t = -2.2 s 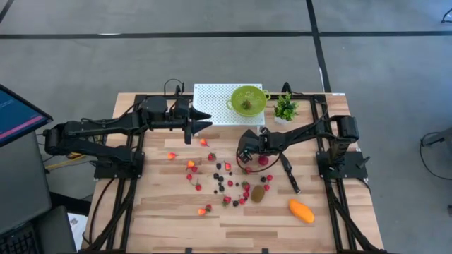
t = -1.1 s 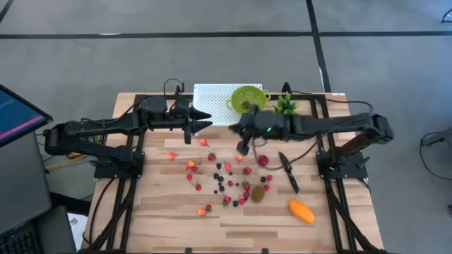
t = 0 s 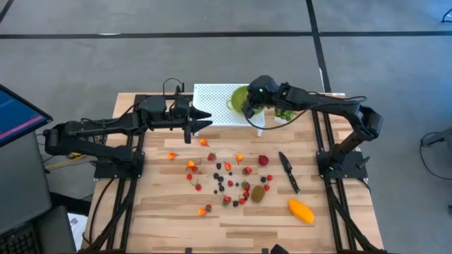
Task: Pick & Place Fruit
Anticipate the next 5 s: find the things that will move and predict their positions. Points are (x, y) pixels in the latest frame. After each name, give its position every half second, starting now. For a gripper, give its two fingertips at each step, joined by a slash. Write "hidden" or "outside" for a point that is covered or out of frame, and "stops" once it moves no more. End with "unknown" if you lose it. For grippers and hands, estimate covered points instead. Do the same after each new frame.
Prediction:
robot's right gripper: (247, 97)/(247, 97) (246, 97)/(247, 95) (238, 92)/(240, 88) (246, 129)/(247, 124) (249, 162)/(250, 157) (248, 169)/(248, 165) (245, 178)/(244, 174) (243, 176)/(242, 172) (244, 175)/(244, 173) (243, 173)/(243, 173) (243, 165)/(243, 165)

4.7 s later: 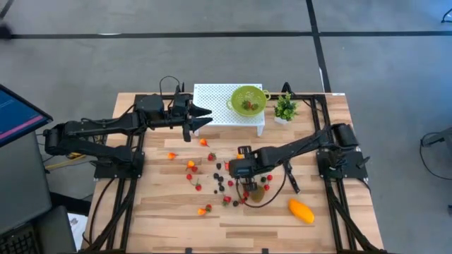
red strawberry: hidden hidden hidden hidden hidden hidden hidden hidden (237, 131) (241, 106) (250, 96)
robot's right gripper: (240, 170)/(240, 170) (254, 167)/(254, 166) (256, 174)/(253, 169) (254, 171)/(248, 164) (254, 171)/(248, 166) (253, 171)/(249, 167) (250, 170)/(250, 170) (246, 164)/(246, 164) (235, 145)/(235, 145) (237, 100)/(237, 100) (247, 93)/(247, 93)

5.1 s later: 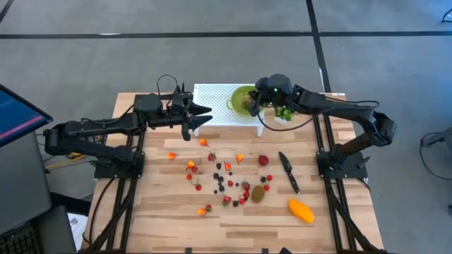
robot's right gripper: (248, 93)/(248, 93) (252, 94)/(252, 94) (251, 94)/(252, 92) (239, 100)/(241, 96) (250, 141)/(251, 138) (269, 159)/(270, 157) (273, 173)/(273, 171) (270, 177)/(270, 170) (270, 183)/(269, 173) (269, 182)/(269, 174) (265, 182)/(264, 176)

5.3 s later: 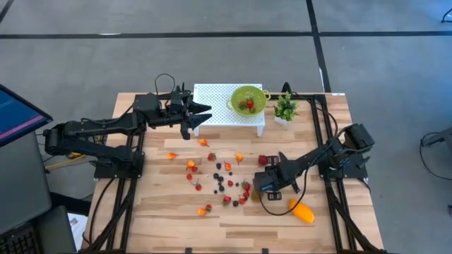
robot's right gripper: (268, 181)/(267, 175) (268, 181)/(268, 176) (270, 181)/(270, 176) (260, 175)/(259, 170) (236, 143)/(236, 138) (239, 97)/(240, 93) (247, 95)/(248, 92) (244, 113)/(244, 110) (247, 149)/(247, 145) (258, 173)/(258, 169) (269, 185)/(269, 182)

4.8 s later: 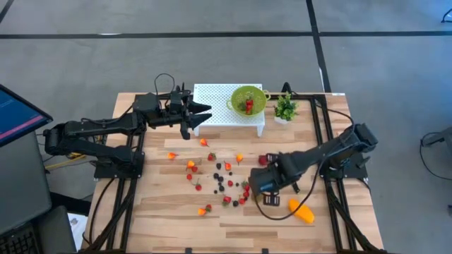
red raspberry: hidden hidden hidden hidden hidden hidden hidden hidden (247, 119) (254, 99) (255, 101)
brown kiwi: (258, 194) (258, 194) (257, 194) (257, 194) (257, 194) (256, 194) (253, 199) (248, 207) stops
robot's right gripper: (265, 184)/(265, 180) (270, 187)/(271, 182) (265, 191)/(267, 180) (264, 192)/(265, 182) (265, 191)/(267, 181) (266, 188)/(266, 183) (264, 187)/(265, 183) (250, 163)/(250, 158) (241, 115)/(243, 111) (251, 101)/(254, 98) (250, 100)/(253, 96)

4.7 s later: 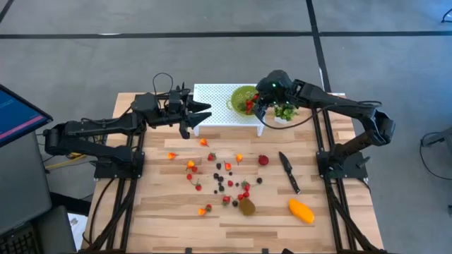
red raspberry: (256, 97) (254, 103) (253, 107) hidden (253, 107) stops
robot's right gripper: (252, 100)/(255, 96) (249, 101)/(253, 95) (243, 100)/(248, 92) (247, 134)/(249, 126) (254, 168)/(255, 161) (259, 176)/(260, 169) (261, 176)/(263, 166) (259, 177)/(261, 167) (261, 184)/(262, 174) (256, 184)/(257, 174) (258, 181)/(259, 172)

